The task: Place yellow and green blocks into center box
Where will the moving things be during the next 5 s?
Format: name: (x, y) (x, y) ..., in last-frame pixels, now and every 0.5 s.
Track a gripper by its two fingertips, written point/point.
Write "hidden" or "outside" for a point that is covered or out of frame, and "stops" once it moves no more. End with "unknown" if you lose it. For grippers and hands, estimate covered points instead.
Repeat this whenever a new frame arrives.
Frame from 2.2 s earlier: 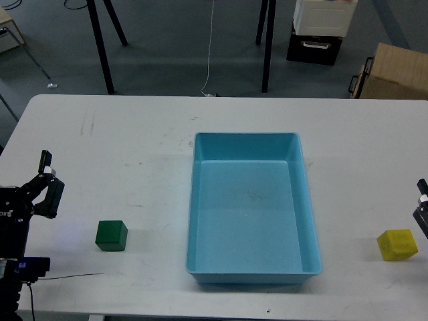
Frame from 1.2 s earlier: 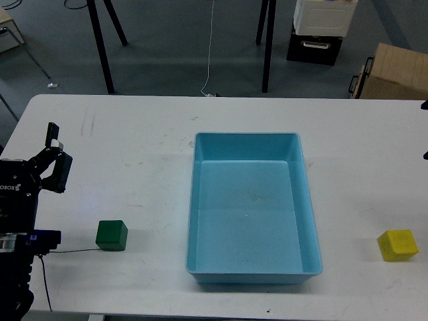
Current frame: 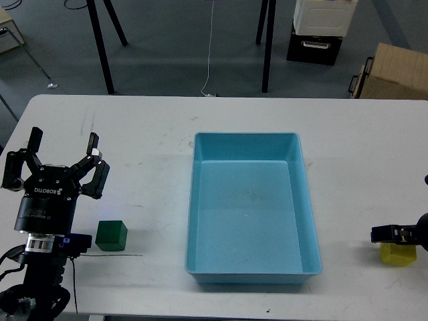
yellow block: (398, 251) (398, 252) (385, 213) (332, 188) (254, 206) (247, 211) (239, 216) stops
left gripper: (37, 130)/(94, 135) (40, 134)/(96, 139) (40, 135)/(96, 141) (40, 136)/(96, 141) (41, 137)/(96, 142) (42, 135)/(97, 140) (43, 133)/(98, 139) (39, 123)/(94, 129) (23, 86)/(64, 102) (7, 49)/(35, 74) (66, 50)/(96, 101)
right gripper: (372, 238)/(374, 230) (375, 241)/(377, 234) (366, 204)/(371, 197) (314, 179)/(321, 171) (236, 200)/(241, 190) (263, 127)/(271, 129) (304, 29)/(318, 50) outside outside (427, 210)/(427, 209) (427, 194)/(427, 192)

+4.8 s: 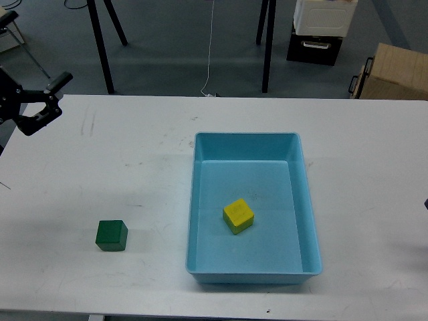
green block: (112, 235) (112, 235) (112, 235) (112, 235) (119, 212) (131, 173) (215, 165) (222, 188) (243, 201) (271, 234) (274, 237)
left gripper: (15, 14)/(70, 76) (182, 130)/(156, 159) (136, 207)/(136, 217) (126, 219)/(124, 230) (132, 202)/(131, 213) (139, 168)/(141, 180) (220, 161)/(228, 184) (229, 183)/(237, 201) (249, 191)/(254, 205) (291, 171)/(295, 182) (283, 74)/(295, 80)
right gripper: (426, 203)/(427, 201) (427, 175)/(427, 171) (427, 178)/(427, 175) (427, 179)/(427, 176) (427, 181)/(427, 178) (427, 185)/(427, 182) (427, 190)/(427, 186) (427, 192)/(427, 188) (427, 193)/(427, 190) (427, 194)/(427, 191) outside

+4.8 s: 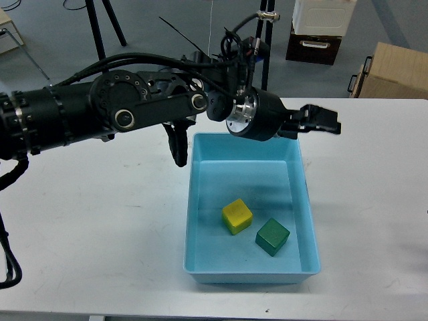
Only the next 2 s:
left gripper: (330, 118)/(338, 128) (204, 0)/(224, 1) (139, 72)/(174, 75) (74, 145)/(124, 150) (40, 184)/(98, 191)
right gripper: outside (427, 167)/(427, 164) (417, 185)/(427, 181) (407, 203)/(427, 199) (403, 213)/(427, 209)

